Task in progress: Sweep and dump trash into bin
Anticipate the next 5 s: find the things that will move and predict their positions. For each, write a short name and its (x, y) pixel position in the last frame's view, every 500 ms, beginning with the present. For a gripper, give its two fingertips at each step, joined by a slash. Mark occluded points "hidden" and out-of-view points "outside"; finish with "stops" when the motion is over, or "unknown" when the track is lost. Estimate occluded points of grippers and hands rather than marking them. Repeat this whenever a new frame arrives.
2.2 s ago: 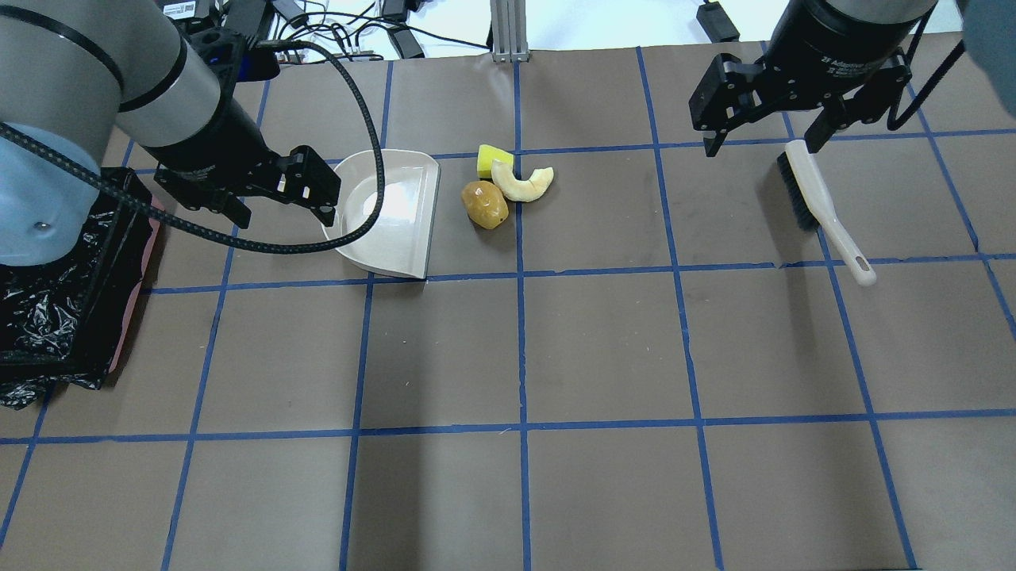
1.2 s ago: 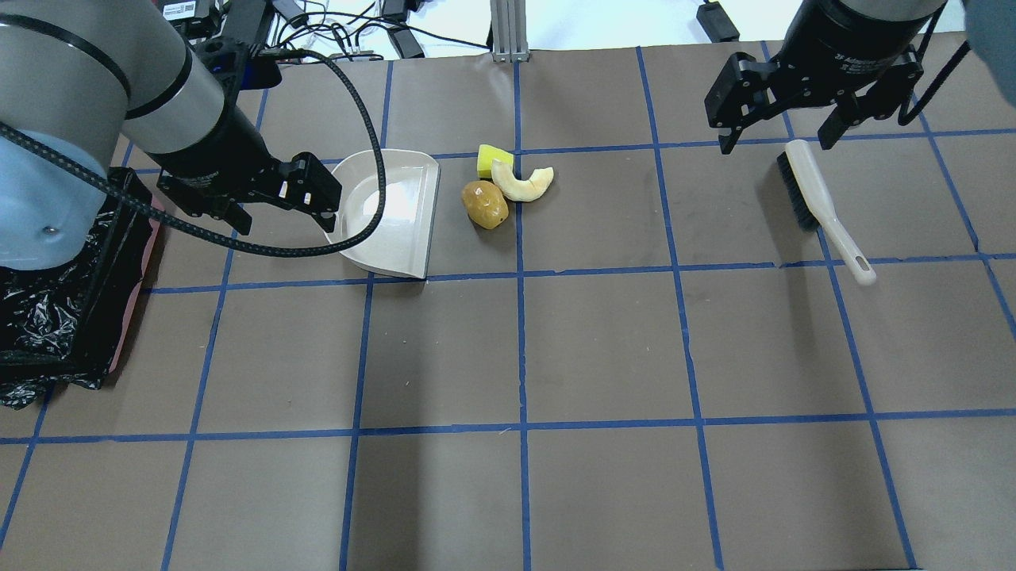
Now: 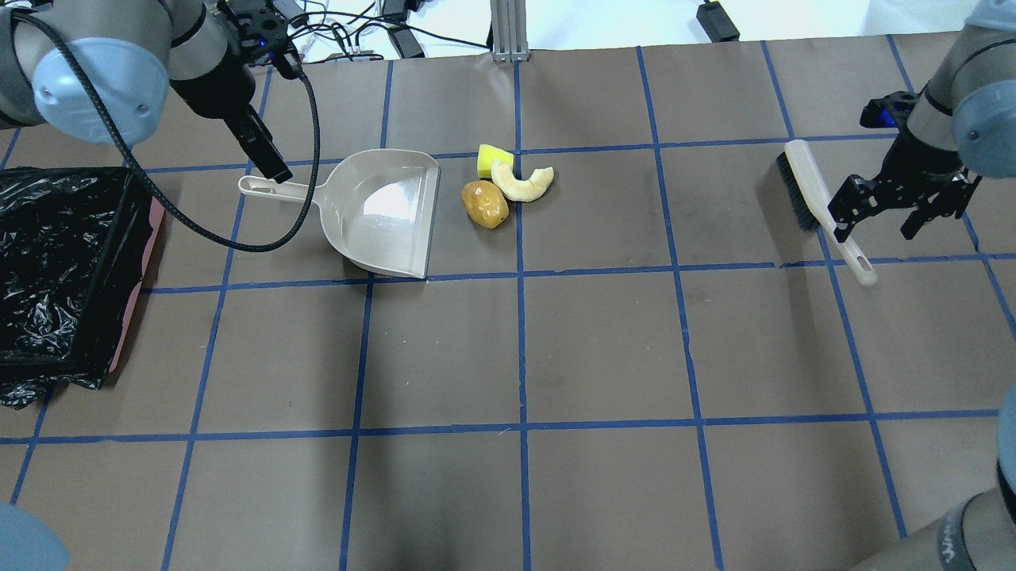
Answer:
white hand brush with black bristles: (821, 205) (821, 205) (823, 204) (825, 197) (785, 180) (715, 183) (640, 190) (591, 194) (566, 198) (545, 202) (520, 209)
robot's left gripper: (261, 135)/(287, 180) (301, 131)/(302, 177) (301, 150)/(292, 193) (307, 167)/(297, 207) (312, 174)/(302, 214) (314, 187)/(304, 227) (317, 196)/(306, 235) (318, 200)/(309, 235) (319, 213)/(316, 227) stops
robot's right gripper: (840, 239)/(903, 236) (834, 278)/(889, 271) (846, 281)/(878, 277) (853, 272)/(870, 270) (813, 256)/(831, 252) (726, 255)/(744, 251) (651, 258)/(668, 256) (600, 267)/(617, 264) (575, 272)/(591, 271) (554, 276)/(570, 275) (530, 284)/(546, 283)

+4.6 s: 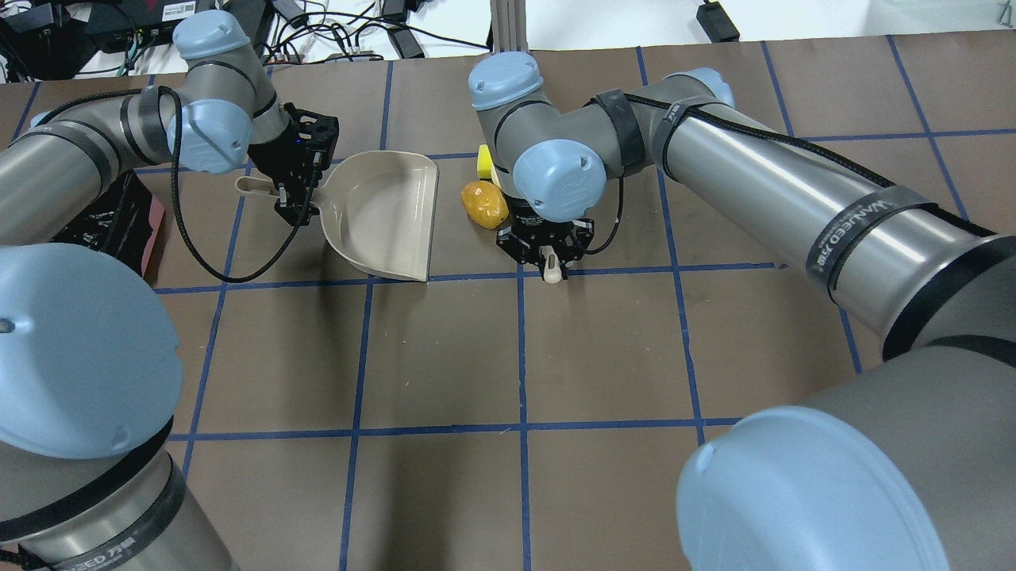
white hand brush with black bristles: (541, 203) (516, 211) (492, 218) (475, 223) (459, 230) (440, 236) (418, 237) (398, 238) (388, 237) (379, 232) (379, 231)
orange-brown potato: (484, 203) (472, 209) (460, 214) (449, 219) (441, 220) hidden hidden hidden hidden hidden hidden
yellow sponge piece: (494, 162) hidden hidden hidden hidden (448, 147) hidden hidden hidden hidden hidden
robot's right gripper: (550, 277)/(566, 276) (526, 285)/(542, 285) (499, 291)/(515, 291) (480, 298)/(496, 299) (463, 305)/(479, 306) (441, 310)/(457, 312) (418, 312)/(434, 315) (394, 310)/(410, 313) (376, 308)/(393, 312) (354, 300)/(370, 305) (338, 300)/(355, 306)

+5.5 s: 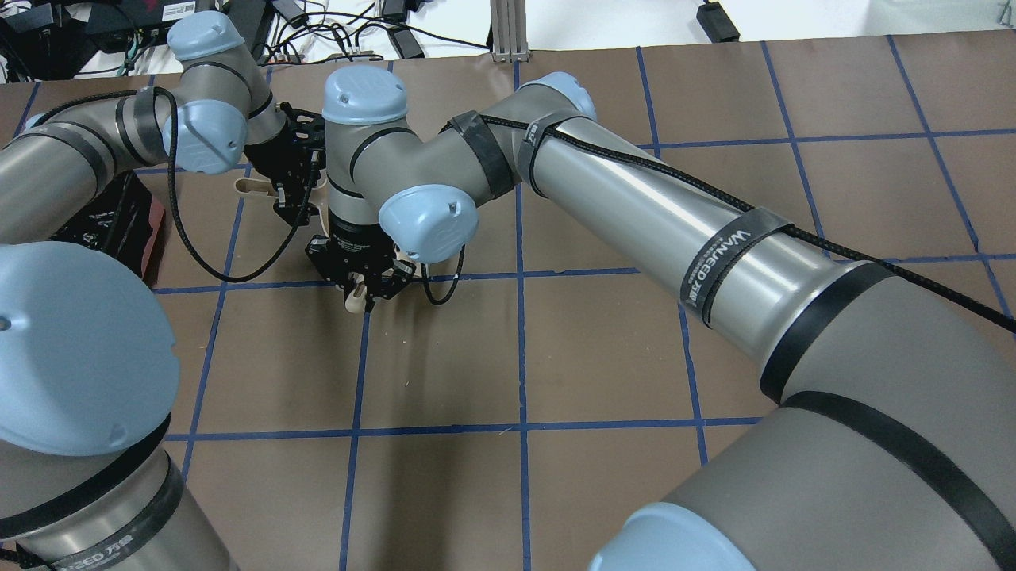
white hand brush with black bristles: (378, 230) (431, 191) (485, 151) (498, 128) (515, 119) (518, 125) (511, 137) (494, 152) (479, 167) (472, 177) (464, 188)
yellow sponge piece: hidden hidden (454, 160) (454, 160) (454, 160) (454, 160) (454, 160) (451, 163) (442, 169) (433, 173) (425, 177)
robot's right gripper: (354, 302)/(371, 307) (412, 275)/(429, 278) (487, 231)/(504, 231) (521, 199)/(537, 195) (551, 184)/(566, 177) (561, 183)/(574, 175) (558, 190)/(571, 181) (538, 205)/(550, 196) (524, 226)/(536, 217) (510, 248)/(525, 241) (488, 258)/(503, 252)

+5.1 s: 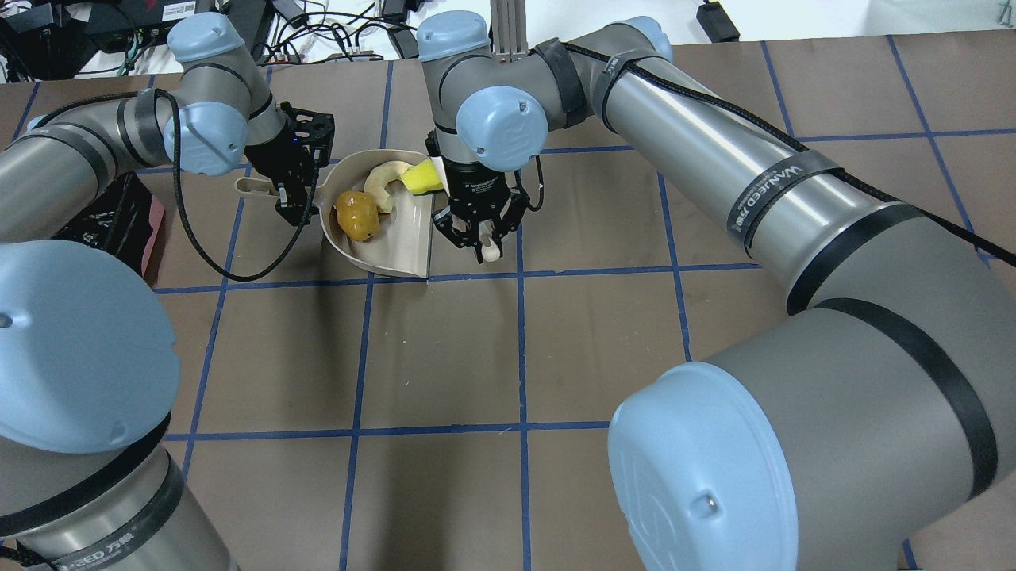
beige dustpan: (367, 211) (367, 211) (367, 211) (367, 211) (367, 211) (367, 211) (367, 208) (360, 203) (335, 184) (278, 157) (162, 139)
white hand brush with black bristles: (462, 190) (448, 196) (430, 203) (410, 208) (428, 187) (467, 158) (556, 142) (639, 159) (728, 170) (792, 177) (810, 186)
orange-brown potato: (357, 216) (355, 220) (356, 227) (357, 232) (359, 232) (359, 232) (361, 229) (354, 224) (330, 208) (277, 184) (163, 171)
pale curved peel piece: (386, 181) (379, 183) (370, 187) (364, 190) (365, 190) (365, 192) (365, 189) (357, 184) (330, 166) (273, 140) (156, 125)
yellow sponge piece: (422, 178) (412, 180) (398, 183) hidden (392, 182) (400, 181) (405, 178) (396, 173) (370, 153) (315, 125) (198, 108)
robot's left gripper: (319, 217)/(318, 221) (319, 217)/(318, 221) (319, 217)/(318, 221) (319, 217)/(318, 221) (319, 217)/(318, 221) (319, 217)/(319, 221) (321, 213)/(320, 217) (313, 209)/(313, 212) (302, 197)/(302, 200) (232, 178)/(232, 181) (114, 168)/(114, 172)
robot's right gripper: (482, 260)/(498, 255) (462, 268)/(478, 264) (433, 277)/(450, 275) (410, 282)/(427, 281) (425, 266)/(442, 265) (466, 236)/(484, 236) (552, 224)/(570, 227) (663, 239)/(681, 242) (761, 241)/(779, 242) (812, 251)/(830, 251) (833, 256)/(851, 255)

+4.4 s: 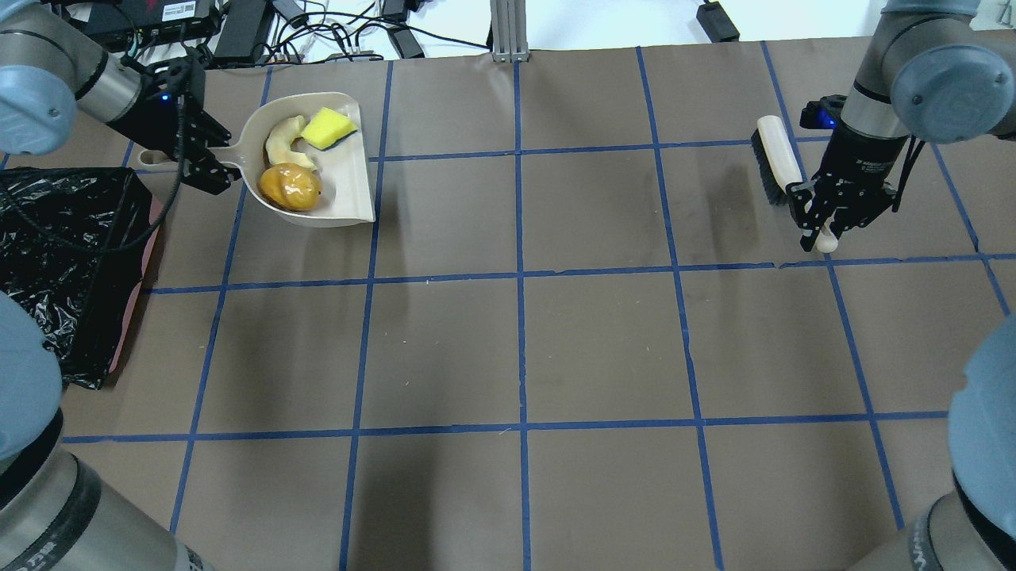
beige dustpan: (292, 160) (177, 138) (61, 150) (17, 185) (3, 227) (2, 259) (2, 270) (4, 270) (4, 270) (3, 266) (2, 247)
white hand brush with black bristles: (789, 176) (810, 185) (813, 193) (814, 192) (813, 196) (813, 199) stops
orange-brown potato: (290, 187) (179, 169) (60, 182) hidden hidden hidden hidden hidden hidden (83, 314) (75, 320)
pale curved peel piece: (287, 143) (172, 124) (49, 133) hidden hidden hidden hidden (22, 273) (48, 279) (86, 278) (85, 278)
yellow sponge piece: (329, 128) (214, 106) (91, 118) (25, 152) hidden hidden hidden (61, 285) hidden hidden hidden
robot's left gripper: (243, 179)/(243, 182) (130, 168)/(130, 171) (3, 187)/(3, 191) outside outside outside outside outside outside outside outside
robot's right gripper: (808, 250)/(826, 250) (832, 255)/(850, 254) (831, 264)/(849, 264) (832, 263)/(850, 262) (832, 268)/(850, 267) (830, 273)/(848, 272) (829, 274)/(848, 273) (823, 271)/(854, 269) (822, 265)/(859, 263) (829, 225)/(894, 221) (847, 178)/(923, 174)

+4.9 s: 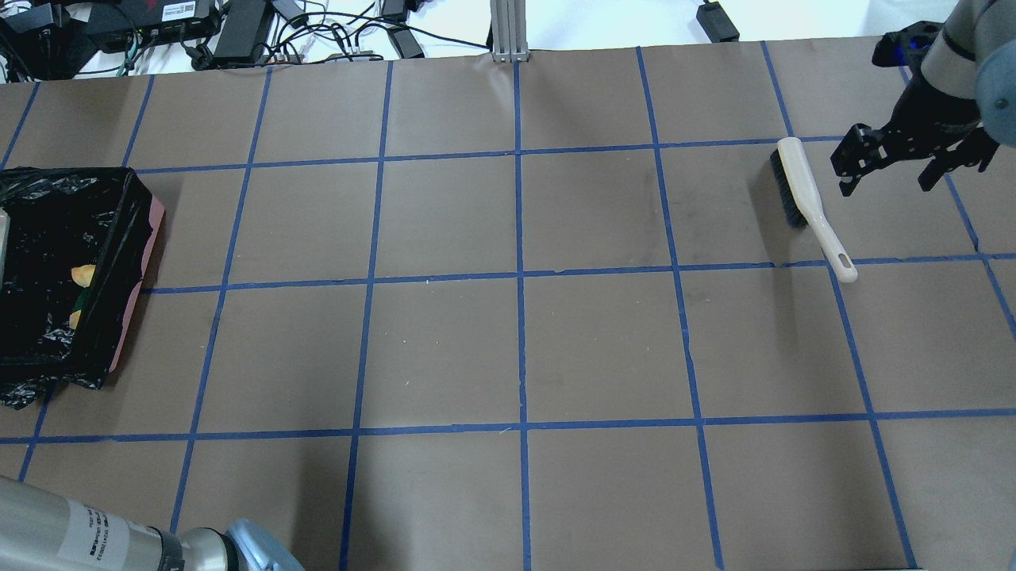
beige dustpan: (2, 247) hidden hidden (19, 212) (82, 175) (182, 180) (282, 185) (318, 188) (342, 191) (350, 193) (357, 197)
orange-brown potato: (83, 314) (55, 334) (52, 337) (52, 338) (52, 338) hidden hidden hidden hidden hidden hidden
robot's left gripper: outside outside outside outside (28, 183)/(27, 188) (154, 173)/(153, 177) (235, 187)/(233, 190) (283, 198)/(282, 202) (295, 196)/(294, 199) (306, 198)/(305, 201) (312, 201)/(311, 204)
robot's right gripper: (845, 192)/(918, 188) (820, 145)/(900, 147) (715, 140)/(799, 145) (710, 116)/(799, 123) stops

